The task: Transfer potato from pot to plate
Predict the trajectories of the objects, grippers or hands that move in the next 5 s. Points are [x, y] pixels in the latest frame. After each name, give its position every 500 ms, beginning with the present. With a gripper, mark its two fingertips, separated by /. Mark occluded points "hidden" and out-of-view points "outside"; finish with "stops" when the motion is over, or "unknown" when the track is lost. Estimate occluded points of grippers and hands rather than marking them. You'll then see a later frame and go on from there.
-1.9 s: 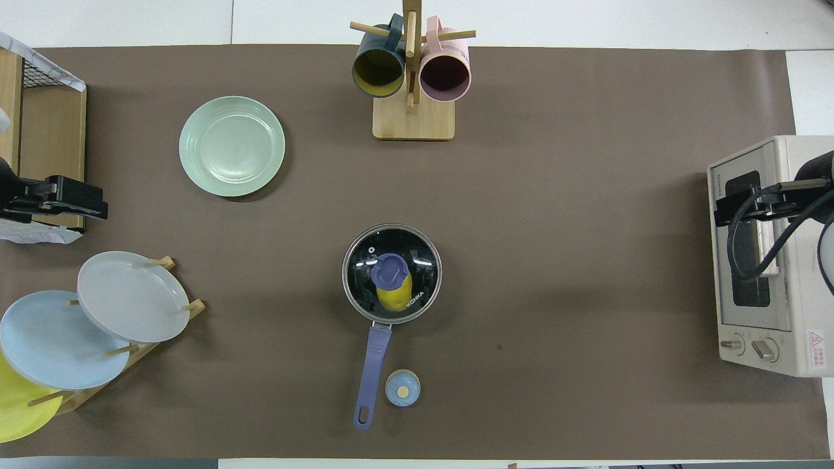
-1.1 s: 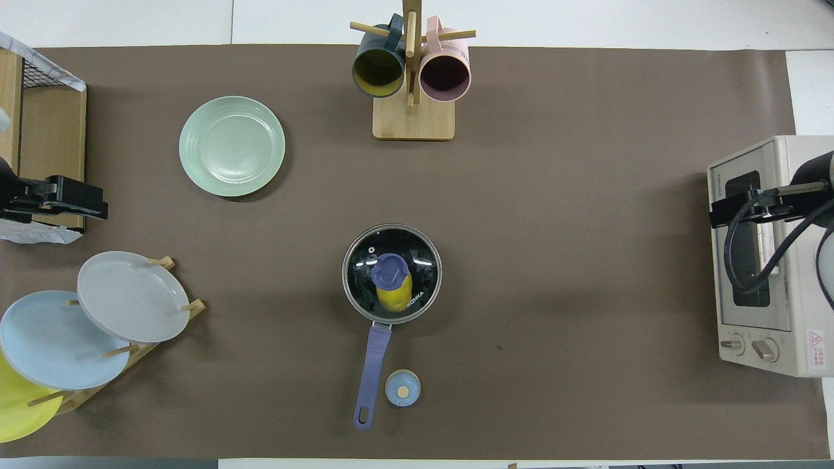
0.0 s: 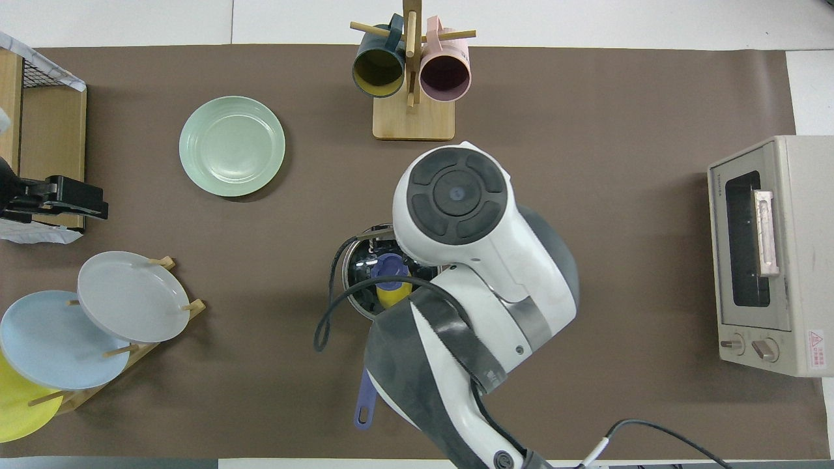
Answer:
glass lid with blue knob: [392, 272] [392, 272] [392, 272] [394, 272] [411, 264] [471, 226] [534, 191] [592, 195] [598, 209] stops
robot's left gripper: [98, 209]/[25, 213] [98, 209]/[25, 213] [98, 209]/[25, 213] [98, 209]/[25, 213] [98, 209]/[25, 213] [98, 209]/[25, 213] [98, 209]/[25, 213] [102, 209]/[29, 213] [110, 221]/[38, 223] [293, 265]/[229, 271] [391, 274]/[339, 279]
robot's right gripper: [450, 236]/[392, 243] [425, 249]/[369, 256] [414, 260]/[361, 267] [417, 267]/[369, 273] [409, 268]/[376, 272] [437, 238]/[403, 244] [545, 181]/[514, 191] [613, 186]/[586, 197] [615, 200]/[588, 210] [637, 184]/[592, 200] [713, 187]/[653, 199]

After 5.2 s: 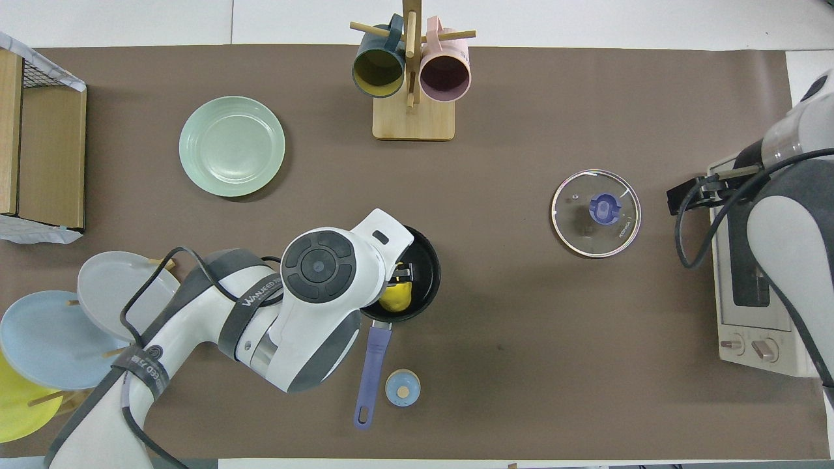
yellow potato: [394, 285] [394, 285] hidden hidden hidden hidden hidden [236, 185] [199, 138] [214, 128] [227, 143]
robot's left gripper: [401, 274]/[351, 279] [410, 283]/[362, 288] [419, 289]/[373, 297] [420, 289]/[374, 298] [416, 288]/[379, 295] [412, 289]/[383, 294] [391, 267]/[359, 276] [250, 180]/[216, 192] [213, 138]/[184, 145] [223, 131]/[195, 135] [238, 148]/[210, 149]
robot's right gripper: [740, 200]/[678, 209] [757, 228]/[694, 235] [776, 216]/[712, 221] [781, 212]/[717, 219] [788, 207]/[723, 213] stops

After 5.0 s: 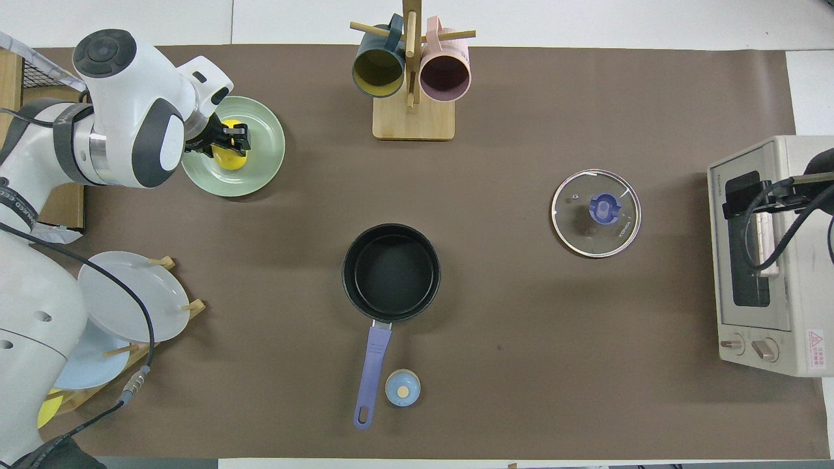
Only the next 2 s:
robot's left gripper: [239, 148]/[211, 150] [207, 126]/[156, 129] [100, 157]/[27, 165] [116, 189]/[46, 197] [113, 198]/[41, 206]

